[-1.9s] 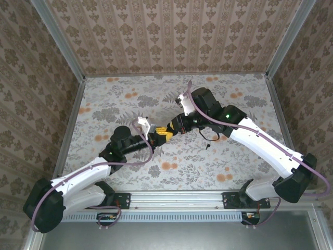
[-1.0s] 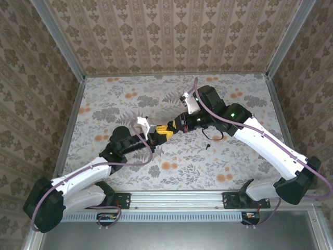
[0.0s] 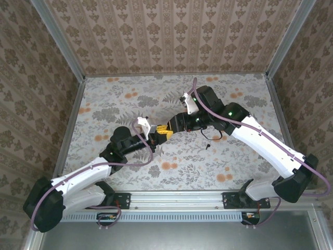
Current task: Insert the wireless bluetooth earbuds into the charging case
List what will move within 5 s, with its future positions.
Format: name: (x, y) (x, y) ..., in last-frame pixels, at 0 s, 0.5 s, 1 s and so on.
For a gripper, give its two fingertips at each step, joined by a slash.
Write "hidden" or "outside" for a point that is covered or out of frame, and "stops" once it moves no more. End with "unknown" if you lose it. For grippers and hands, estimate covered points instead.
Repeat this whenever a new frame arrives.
robot's right gripper: (171, 125)/(179, 124) (176, 124)/(184, 124) (173, 126)/(179, 126) (172, 126)/(177, 126) (169, 126)/(175, 126) (169, 125)/(173, 125) (168, 127)/(174, 126) (176, 118)/(183, 117) (205, 129)/(212, 131) (206, 141)/(213, 144) (206, 143)/(212, 145)

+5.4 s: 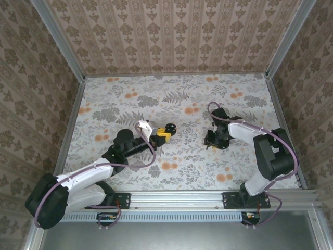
black round charging case: (171, 130) (170, 129) (170, 129) (173, 128) (180, 126) (182, 125) (182, 124) stops
black wireless earbud: (169, 131) (169, 130) (169, 130) (171, 129) (179, 127) (181, 126) (181, 125) stops
robot's left gripper: (168, 133)/(168, 133) (168, 132)/(168, 133) (167, 132)/(168, 133) (170, 131)/(170, 132) (178, 130)/(179, 130) (180, 127)/(181, 128) (180, 127)/(181, 128) (180, 127)/(181, 128) (181, 126)/(182, 127) stops
robot's right gripper: (206, 145)/(212, 146) (207, 146)/(211, 146) (206, 146)/(209, 146) (202, 128)/(205, 128) (195, 122)/(197, 122) (190, 120)/(191, 120) (184, 120)/(186, 120) stops

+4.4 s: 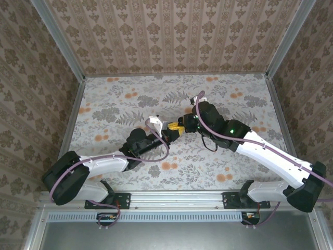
black round charging case: (183, 123) (182, 122) (182, 122) (182, 121) (181, 121) (181, 121) (180, 123) (169, 120) (163, 120) (173, 128) (181, 139)
robot's left gripper: (181, 126)/(182, 127) (181, 124)/(181, 125) (181, 125)/(182, 126) (181, 125)/(181, 125) (180, 124)/(181, 125) (178, 125)/(178, 126) (179, 126)/(179, 127) (164, 119)/(165, 119) (158, 119)/(158, 119) (173, 131)/(175, 131) (173, 132)/(180, 133)
robot's right gripper: (186, 117)/(187, 117) (185, 118)/(187, 118) (184, 120)/(187, 119) (183, 120)/(188, 119) (181, 118)/(188, 117) (187, 108)/(193, 110) (180, 114)/(182, 116) (182, 126)/(185, 126) (197, 126)/(208, 127) (216, 129)/(235, 132) (225, 125)/(246, 128)

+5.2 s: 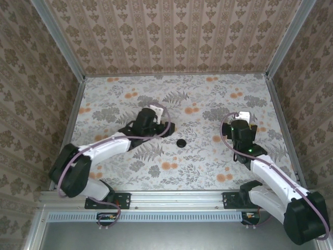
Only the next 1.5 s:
black round charging case: (181, 143) (178, 150) stops
robot's left gripper: (163, 123)/(173, 126) (108, 115)/(127, 115) (97, 123)/(116, 122) (100, 117)/(118, 116)
robot's right gripper: (227, 123)/(248, 125) (227, 118)/(246, 120) (228, 116)/(246, 119) (226, 114)/(244, 116)

